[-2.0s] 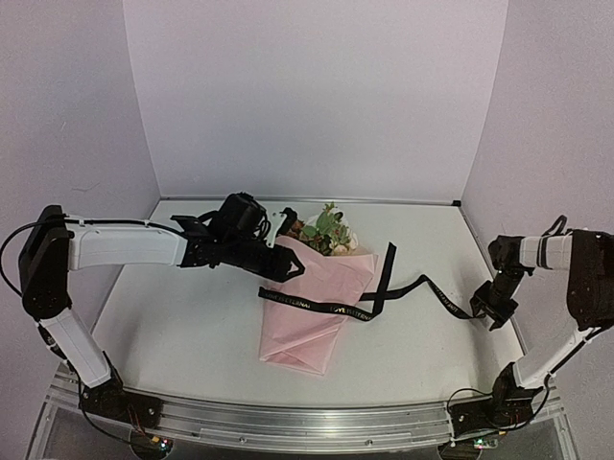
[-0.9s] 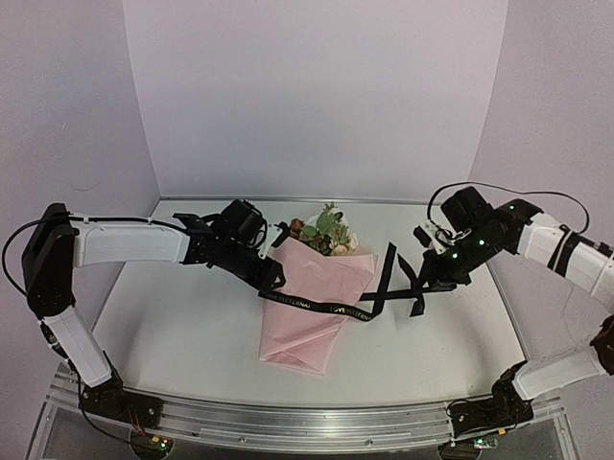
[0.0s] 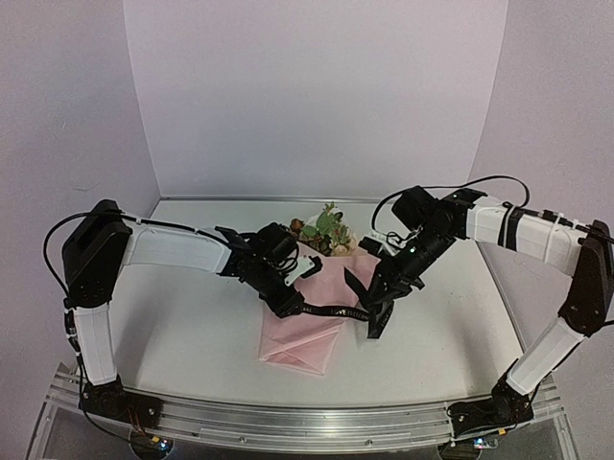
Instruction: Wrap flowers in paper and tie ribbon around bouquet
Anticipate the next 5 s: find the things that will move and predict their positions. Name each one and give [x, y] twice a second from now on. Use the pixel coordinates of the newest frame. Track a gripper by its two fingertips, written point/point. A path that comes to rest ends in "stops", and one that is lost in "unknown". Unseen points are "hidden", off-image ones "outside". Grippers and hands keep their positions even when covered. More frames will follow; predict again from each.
black printed ribbon: [355, 309] [353, 306] [349, 303] [348, 303] [347, 302] stops
left gripper: [297, 313]/[303, 309] [294, 300]/[299, 295] [291, 281]/[296, 276] [294, 282]/[298, 278] [295, 287]/[299, 282] [295, 292]/[300, 287] [295, 305]/[301, 301] [297, 302]/[304, 298] [302, 287]/[308, 282] [303, 285]/[309, 280] [301, 293]/[308, 290]
right gripper: [366, 303]/[372, 307] [357, 304]/[362, 308] [343, 306]/[349, 310] [315, 302]/[321, 306] [316, 297]/[323, 302] [318, 294]/[325, 299] [322, 301]/[334, 305] [329, 301]/[344, 306] [340, 297]/[355, 302] [355, 296]/[369, 301] [374, 297]/[388, 302]

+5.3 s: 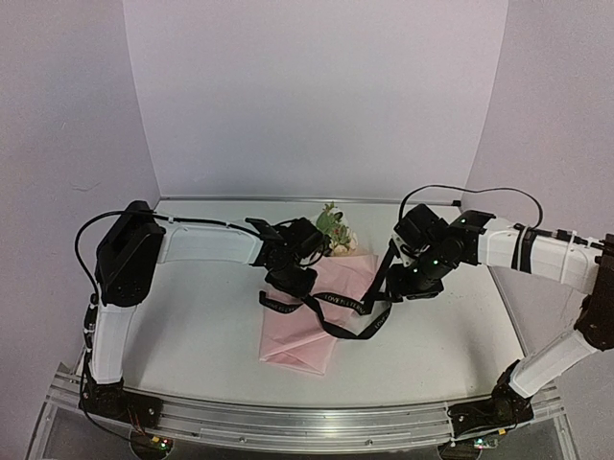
left gripper: [300, 298]/[307, 296] [298, 293]/[306, 291] [296, 286]/[304, 284] [300, 294]/[310, 293] [303, 302]/[316, 301] [301, 300]/[314, 300] [289, 288]/[302, 286] [289, 292]/[303, 291] [291, 301]/[306, 300] [291, 306]/[305, 304] [285, 297]/[297, 295]

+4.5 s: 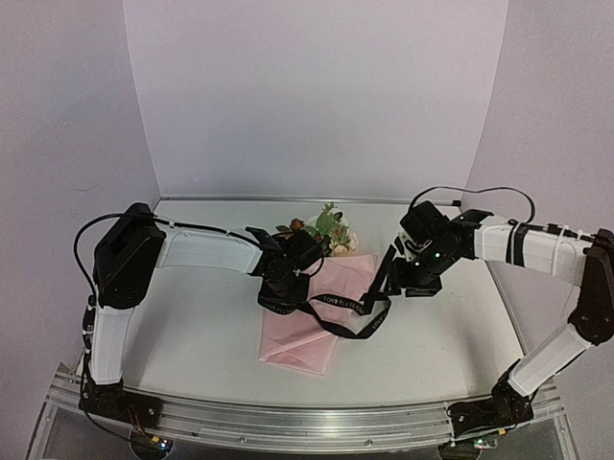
left gripper: [292, 307]/[305, 305] [286, 298]/[297, 296] [280, 289]/[290, 287] [277, 288]/[286, 284] [274, 287]/[282, 281] [274, 286]/[281, 280] [274, 285]/[280, 279] [273, 284]/[279, 279] [272, 284]/[277, 278] [271, 283]/[276, 279] [273, 289]/[278, 284]
right gripper: [386, 292]/[401, 295] [386, 292]/[401, 295] [383, 293]/[398, 296] [348, 310]/[359, 313] [312, 327]/[319, 330] [315, 311]/[322, 314] [318, 295]/[326, 297] [316, 303]/[324, 305] [313, 317]/[320, 319] [315, 320]/[321, 322] [317, 323]/[323, 325]

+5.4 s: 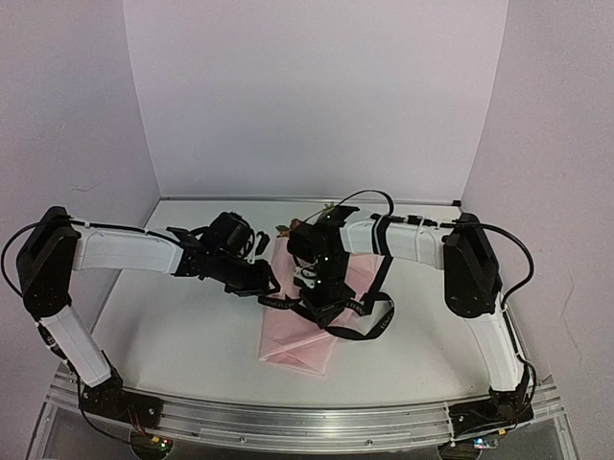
black printed ribbon: [341, 304] [340, 302] [339, 301] [339, 301] [337, 299] [335, 297] [324, 291] [311, 284] [306, 284] [302, 284] [298, 286]
left gripper: [275, 292]/[280, 287] [268, 288]/[275, 283] [264, 286]/[272, 281] [269, 291]/[276, 286] [267, 285]/[273, 280] [264, 276]/[269, 271] [236, 267]/[242, 262] [203, 260]/[210, 254] [187, 264]/[193, 259] [173, 267]/[178, 264] [171, 274]/[176, 270]
right gripper: [319, 326]/[324, 328] [310, 313]/[319, 315] [304, 303]/[315, 306] [304, 304]/[315, 307] [305, 301]/[315, 304] [307, 296]/[316, 299] [336, 285]/[354, 290] [370, 274]/[397, 280] [372, 273]/[392, 290] [373, 272]/[387, 299] [366, 280]/[378, 306]

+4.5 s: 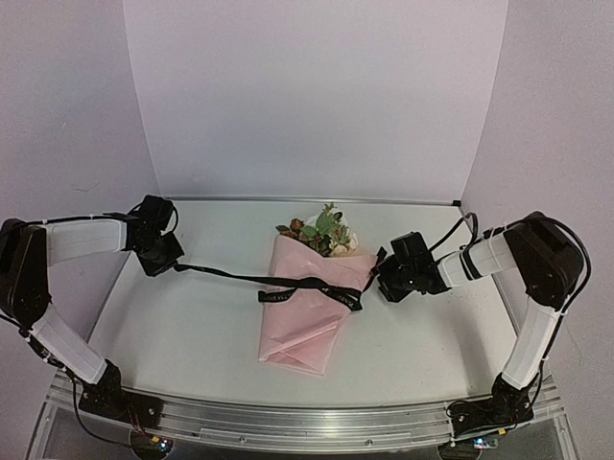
black printed ribbon: [302, 284] [298, 286] [296, 288] [295, 288] [295, 287] [297, 287] [301, 287] [306, 289] [312, 294] [311, 294] [306, 292]
left gripper: [173, 267]/[178, 264] [171, 274]/[176, 270] [170, 280]/[175, 276] [171, 280]/[176, 276] [172, 280]/[177, 276] [168, 279]/[172, 275] [161, 277]/[166, 272] [158, 276]/[163, 272] [157, 276]/[162, 272] [176, 262]/[180, 258] [212, 244]/[215, 239]
right gripper: [373, 272]/[387, 299] [366, 280]/[378, 306] [361, 286]/[370, 313] [358, 288]/[364, 314] [351, 293]/[355, 311] [368, 296]/[371, 308] [396, 296]/[399, 304] [417, 298]/[422, 305] [436, 303]/[442, 309] [406, 273]/[411, 279] [352, 234]/[357, 239]

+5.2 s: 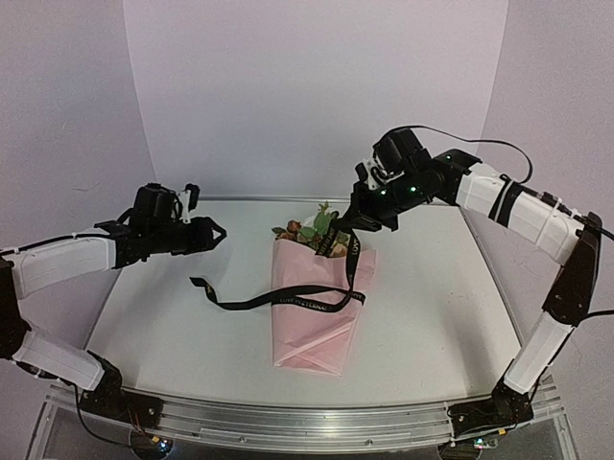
left gripper: [224, 238]/[226, 233] [253, 245]/[255, 240] [256, 243]/[256, 238] [240, 237]/[240, 231] [257, 250]/[260, 245] [283, 267]/[289, 263] [303, 281]/[313, 278] stops
right gripper: [334, 221]/[339, 226] [332, 241]/[337, 245] [322, 254]/[329, 257] [307, 263]/[315, 267] [316, 272]/[325, 278] [331, 280]/[341, 291] [342, 287]/[354, 301] [341, 287]/[354, 301] [340, 286]/[353, 302] [344, 280]/[354, 291] [345, 271]/[352, 279]

